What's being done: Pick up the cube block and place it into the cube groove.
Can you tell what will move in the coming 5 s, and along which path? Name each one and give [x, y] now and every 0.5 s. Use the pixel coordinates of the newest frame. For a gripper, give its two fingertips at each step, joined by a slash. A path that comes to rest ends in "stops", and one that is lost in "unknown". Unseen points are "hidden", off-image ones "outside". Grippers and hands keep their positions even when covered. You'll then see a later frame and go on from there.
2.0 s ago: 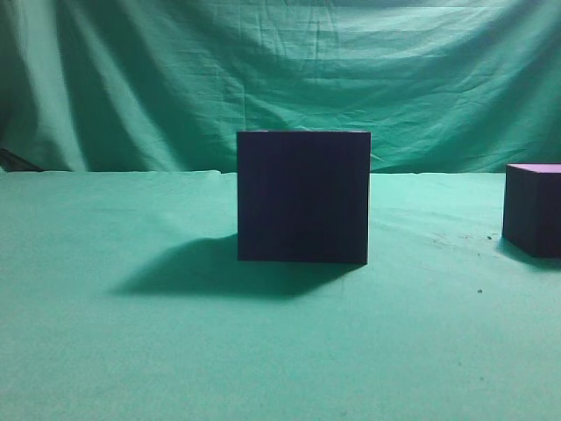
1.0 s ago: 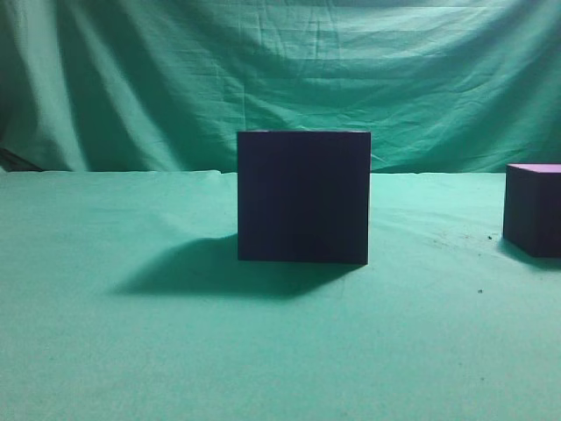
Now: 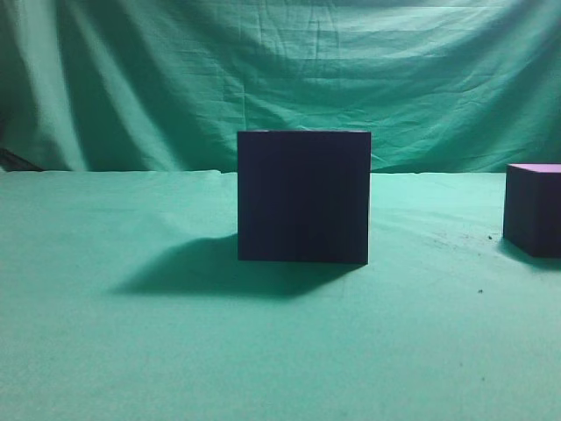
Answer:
small purple cube: [550, 210] [550, 210] [550, 210] [550, 210] [550, 210] [488, 112] [338, 38] [311, 82] [315, 83] [313, 83] [318, 83]
robot gripper: outside outside outside [494, 156]/[559, 158] [518, 202]/[559, 203] [448, 105]/[529, 108] [285, 22]/[390, 30] [262, 69]/[356, 80] [265, 72]/[361, 83] [266, 71]/[362, 83] [270, 72]/[366, 83]

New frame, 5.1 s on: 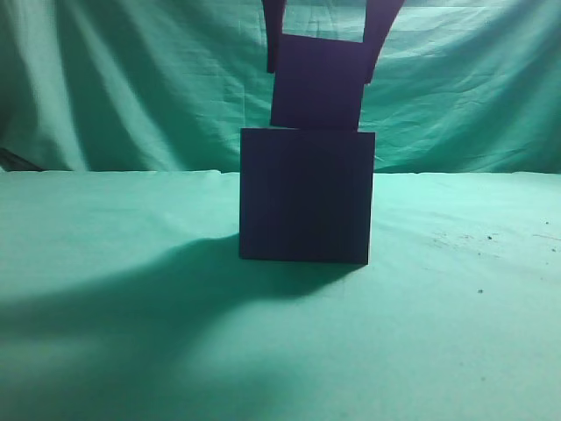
small purple cube: [319, 83] [318, 86] [318, 94] [318, 94] [322, 93] [331, 98] hidden hidden hidden hidden hidden
large dark box with cube groove: [306, 196] [307, 196] [311, 179] [314, 182] [316, 194] [324, 196] [331, 198] stops
robot gripper: [271, 72]/[367, 83] [269, 74]/[366, 85] [270, 80]/[363, 90] [268, 80]/[364, 91] [269, 82]/[371, 94] [278, 88]/[379, 96] [288, 90]/[384, 95] outside outside outside outside

